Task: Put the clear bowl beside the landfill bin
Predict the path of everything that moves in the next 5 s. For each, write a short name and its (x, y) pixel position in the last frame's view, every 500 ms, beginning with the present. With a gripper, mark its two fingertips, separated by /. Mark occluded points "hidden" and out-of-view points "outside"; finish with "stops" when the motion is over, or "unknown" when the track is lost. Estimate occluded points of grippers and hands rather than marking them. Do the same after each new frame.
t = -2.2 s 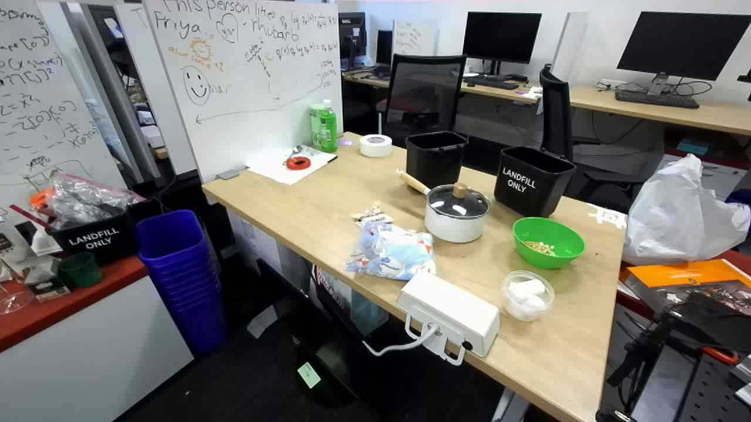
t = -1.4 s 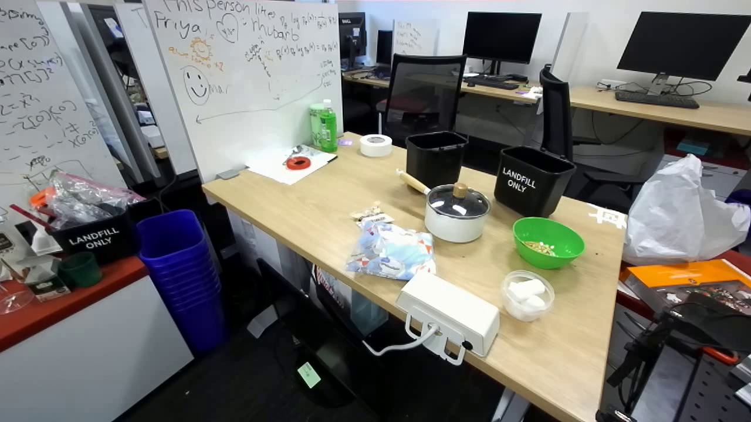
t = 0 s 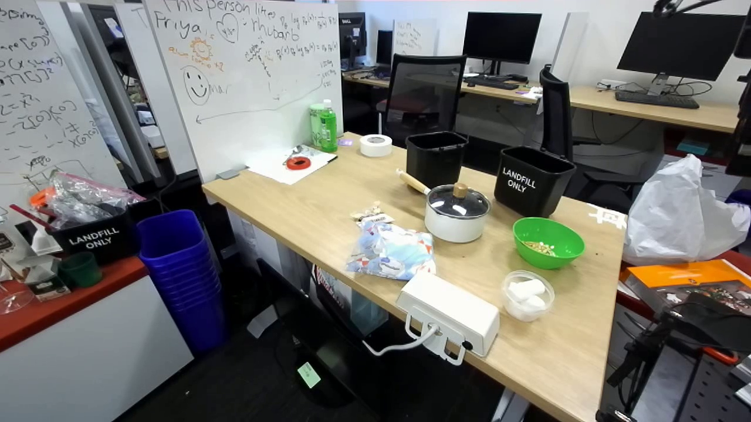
gripper: (737, 147)/(738, 171) (721, 152)/(718, 174) (616, 178)/(597, 195) (594, 198)/(574, 217) (589, 214)/(569, 234) (568, 251)/(558, 274) (564, 250)/(555, 273) (534, 242)/(525, 265) (526, 241)/(532, 263) (523, 259)/(538, 282) (511, 261)/(525, 283)

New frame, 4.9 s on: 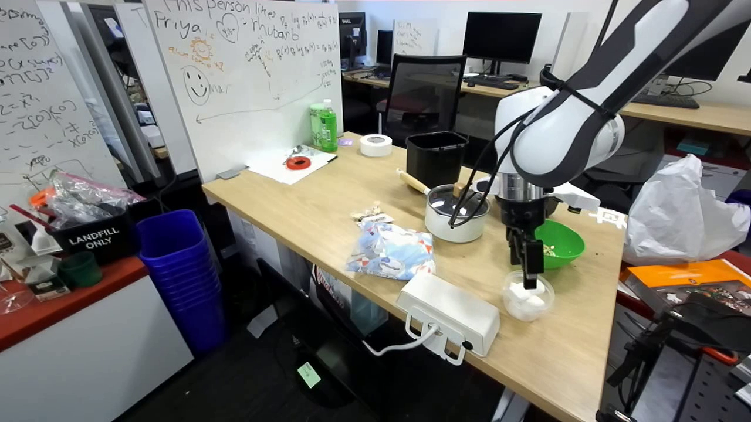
gripper: (515, 264)/(529, 287) (505, 255)/(517, 277) (503, 256)/(514, 277) (508, 255)/(517, 275) (508, 256)/(518, 277) (512, 261)/(522, 282) (510, 261)/(521, 282) (510, 262)/(521, 283) (511, 267)/(517, 280) (514, 279)/(518, 288) (514, 273)/(515, 275)

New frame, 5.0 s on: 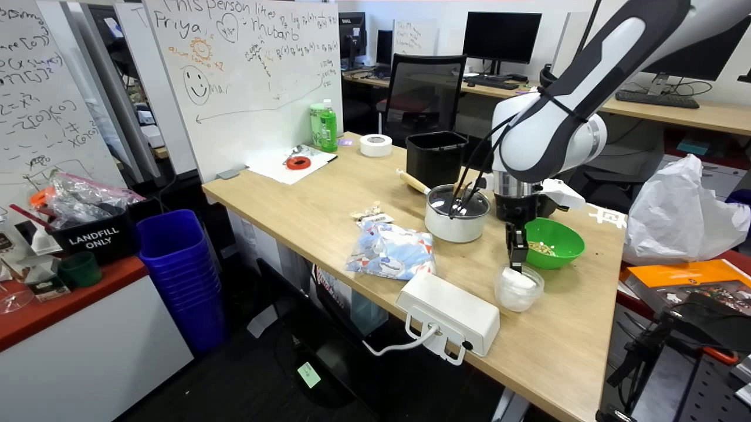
clear plastic bowl with white contents: (519, 287) (522, 281) (525, 275) (526, 268) (528, 261) (530, 228) (533, 186) (538, 184) (569, 186) (582, 205) (577, 227)
gripper: (514, 273)/(515, 275) (521, 264)/(521, 265) (537, 266)/(536, 268) (547, 262)/(545, 263) (547, 255)/(545, 255) (542, 215)/(539, 214) (556, 187)/(553, 186) (559, 189)/(555, 188) (596, 192)/(592, 190) (604, 211)/(601, 210) (598, 233)/(596, 232)

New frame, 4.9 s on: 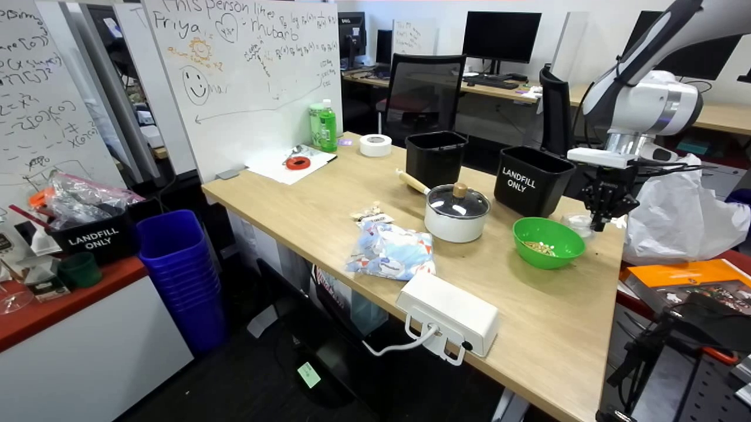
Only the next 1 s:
gripper: (599, 232)/(596, 231) (600, 234)/(585, 228) (609, 225)/(577, 214)

